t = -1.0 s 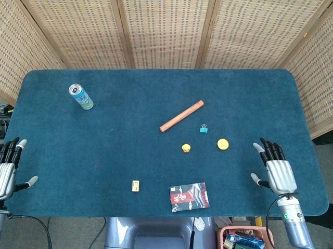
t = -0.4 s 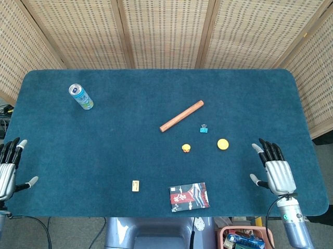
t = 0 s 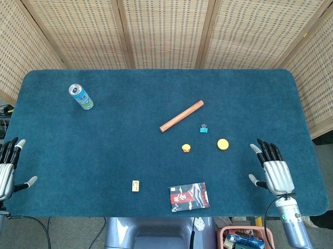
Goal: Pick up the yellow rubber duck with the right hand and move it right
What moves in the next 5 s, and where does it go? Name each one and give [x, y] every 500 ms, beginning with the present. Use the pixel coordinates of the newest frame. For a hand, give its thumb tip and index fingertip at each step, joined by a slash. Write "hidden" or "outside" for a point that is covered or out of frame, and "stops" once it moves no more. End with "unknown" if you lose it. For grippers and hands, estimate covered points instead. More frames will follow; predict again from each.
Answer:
yellow rubber duck: [186, 148] [186, 148] [186, 148] [186, 148] [186, 148] [186, 149] [191, 144] [207, 142] [219, 146] [221, 144] [223, 143]
right robot hand: [250, 175]/[251, 145] [228, 163]/[225, 137] [193, 159]/[187, 141] [188, 156]/[185, 142] [187, 154]/[184, 143] [186, 154]/[184, 145] [190, 149]/[189, 140] [206, 148]/[206, 138] [218, 150]/[217, 141] [219, 149]/[219, 140] [222, 147]/[222, 137]

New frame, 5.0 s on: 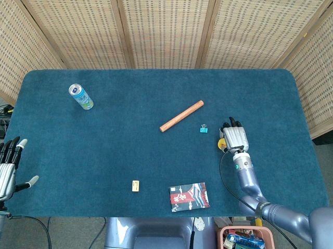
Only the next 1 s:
right robot hand: [222, 147]/[222, 137] [223, 149]/[222, 139] [223, 147]/[220, 130]

